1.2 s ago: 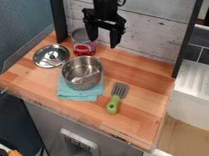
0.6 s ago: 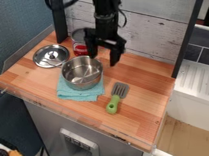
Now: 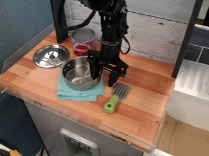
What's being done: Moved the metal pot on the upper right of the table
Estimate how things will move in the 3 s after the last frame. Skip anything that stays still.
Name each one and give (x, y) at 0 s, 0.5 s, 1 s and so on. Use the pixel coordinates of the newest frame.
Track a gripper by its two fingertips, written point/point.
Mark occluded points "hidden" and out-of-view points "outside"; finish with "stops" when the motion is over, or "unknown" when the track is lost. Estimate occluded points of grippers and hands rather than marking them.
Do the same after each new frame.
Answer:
metal pot: (82, 73) (85, 71) (88, 59) (111, 64) (125, 69) (132, 67) (135, 66)
black robot gripper: (94, 78)/(110, 86) (99, 80)/(104, 83) (104, 66)/(109, 69) (128, 71)/(133, 74) (141, 78)/(145, 80) (147, 77)/(151, 79) (149, 76)/(153, 79)

